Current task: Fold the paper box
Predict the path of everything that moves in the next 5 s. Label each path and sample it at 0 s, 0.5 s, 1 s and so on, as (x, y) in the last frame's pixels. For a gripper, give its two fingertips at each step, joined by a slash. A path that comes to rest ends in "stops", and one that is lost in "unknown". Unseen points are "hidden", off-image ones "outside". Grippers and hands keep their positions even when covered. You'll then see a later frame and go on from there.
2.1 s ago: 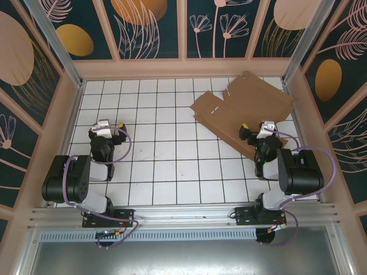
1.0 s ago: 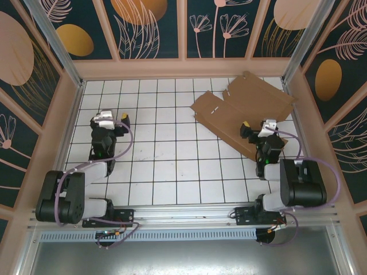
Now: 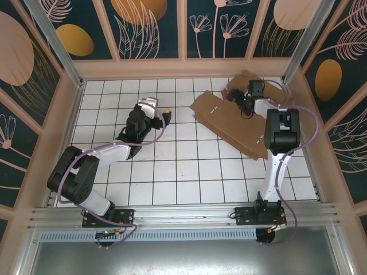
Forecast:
brown cardboard box blank: (245, 116) (235, 122) (227, 127) (227, 127) (227, 127) (218, 123) (202, 115) (202, 117) (202, 118) (199, 122) (198, 126)
robot's left gripper: (148, 104)/(167, 110) (140, 112)/(160, 115) (164, 97)/(182, 101) (183, 99)/(196, 98) (195, 103)/(197, 102) (186, 104)/(186, 104) (159, 114)/(166, 105) (179, 82)/(196, 82) (181, 104)/(196, 105) (170, 124)/(185, 120) (173, 134)/(188, 130)
robot's right gripper: (229, 98)/(241, 107) (210, 108)/(225, 112) (212, 113)/(227, 118) (218, 114)/(232, 120) (217, 114)/(230, 121) (217, 115)/(230, 122) (215, 117)/(227, 125) (211, 119)/(223, 127) (209, 125)/(221, 133) (214, 116)/(227, 124) (214, 111)/(227, 117)

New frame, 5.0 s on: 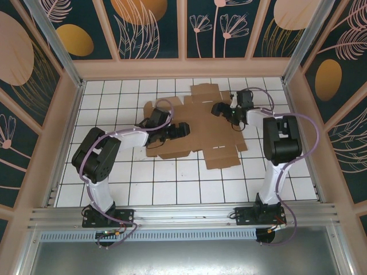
brown cardboard box blank: (198, 126) (198, 127) (198, 127) (197, 127) (197, 127) (196, 124) (192, 123) (187, 122) (187, 122) (191, 122) (191, 122)
robot's left gripper: (173, 134)/(188, 130) (185, 127)/(194, 125) (185, 127)/(193, 126) (184, 127)/(193, 126) (176, 125)/(188, 122) (158, 122)/(170, 117) (158, 123)/(170, 118) (161, 129)/(173, 123) (162, 130)/(173, 124) (161, 126)/(173, 121) (160, 127)/(173, 122)
robot's right gripper: (213, 111)/(227, 117) (237, 117)/(249, 125) (231, 119)/(239, 125) (233, 120)/(235, 122) (236, 122)/(236, 122) (231, 117)/(231, 117) (224, 120)/(224, 120) (226, 112)/(238, 114) (222, 123)/(226, 124) (229, 122)/(229, 122) (225, 121)/(225, 121)

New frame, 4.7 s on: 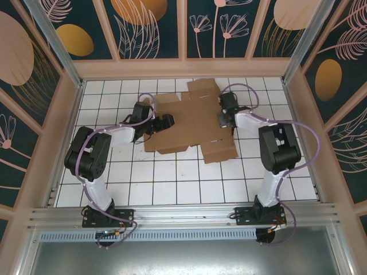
robot's right gripper: (228, 119)/(228, 119) (225, 121)/(226, 120) (220, 116)/(231, 116) (225, 121)/(225, 121) (227, 123)/(227, 123) (225, 126)/(225, 126) (221, 113)/(233, 113) (225, 119)/(233, 122) (225, 119)/(225, 119) (223, 118)/(223, 118) (226, 119)/(231, 119)

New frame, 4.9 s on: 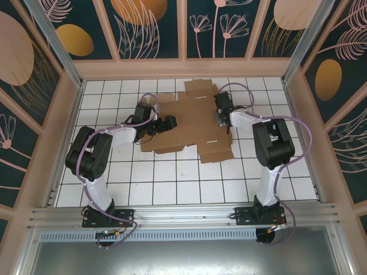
brown cardboard box blank: (189, 122) (187, 122) (186, 122) (184, 123) (180, 123) (178, 124) (179, 126) (178, 124) (174, 119) (179, 119) (179, 119)
robot's left gripper: (164, 128)/(176, 123) (163, 127)/(175, 123) (161, 126)/(174, 121) (165, 97)/(179, 94) (178, 76)/(193, 76) (190, 71)/(203, 73) (191, 80)/(202, 82) (195, 83)/(202, 83) (200, 79)/(206, 76) (181, 79)/(194, 78) (163, 81)/(179, 83)
robot's right gripper: (224, 118)/(227, 117) (221, 123)/(229, 123) (224, 121)/(224, 121) (220, 117)/(220, 117) (216, 114)/(216, 114) (214, 114)/(214, 114) (215, 115)/(215, 115) (214, 112)/(214, 112) (214, 109)/(214, 109) (218, 110)/(218, 110) (217, 110)/(217, 110)

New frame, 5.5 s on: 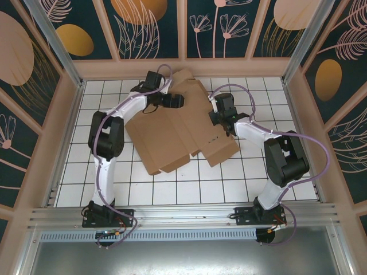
brown cardboard box blank: (180, 123) (183, 120) (187, 124) (189, 129) (190, 128) (192, 128) (191, 130) (191, 127) (191, 126) (194, 132) (196, 138)
robot's left gripper: (167, 102)/(182, 103) (149, 87)/(167, 87) (149, 98)/(166, 97) (150, 100)/(167, 100) (151, 101)/(167, 100) (150, 100)/(167, 100) (137, 94)/(154, 89) (132, 95)/(148, 90) (126, 93)/(141, 86) (127, 93)/(142, 88) (134, 94)/(145, 92)
robot's right gripper: (218, 110)/(218, 110) (222, 108)/(222, 108) (223, 115)/(223, 115) (224, 119)/(228, 118) (224, 122)/(226, 122) (227, 122)/(227, 122) (223, 112)/(223, 112) (226, 103)/(227, 102) (207, 97)/(207, 97) (207, 109)/(207, 109) (209, 114)/(209, 114)

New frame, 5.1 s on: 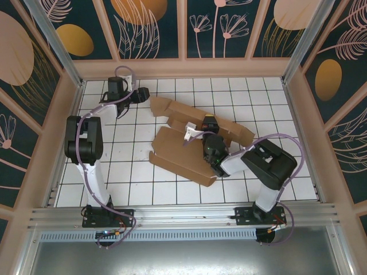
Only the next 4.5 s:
brown cardboard box blank: (197, 140) (197, 142) (196, 141) (194, 145) (195, 145) (195, 145) (195, 146) (193, 146) stops
robot's left gripper: (137, 94)/(147, 92) (151, 100)/(160, 100) (154, 105)/(163, 105) (157, 99)/(165, 99) (157, 116)/(165, 115) (156, 120)/(164, 121) (158, 122)/(165, 125) (159, 122)/(166, 125) (160, 121)/(166, 124) (162, 120)/(167, 123)
robot's right gripper: (209, 114)/(209, 114) (210, 116)/(210, 116) (209, 111)/(209, 111) (213, 114)/(213, 114) (213, 113)/(213, 113) (209, 114)/(210, 113) (208, 114)/(208, 114) (204, 115)/(204, 115) (202, 117)/(202, 117) (201, 118)/(201, 118)

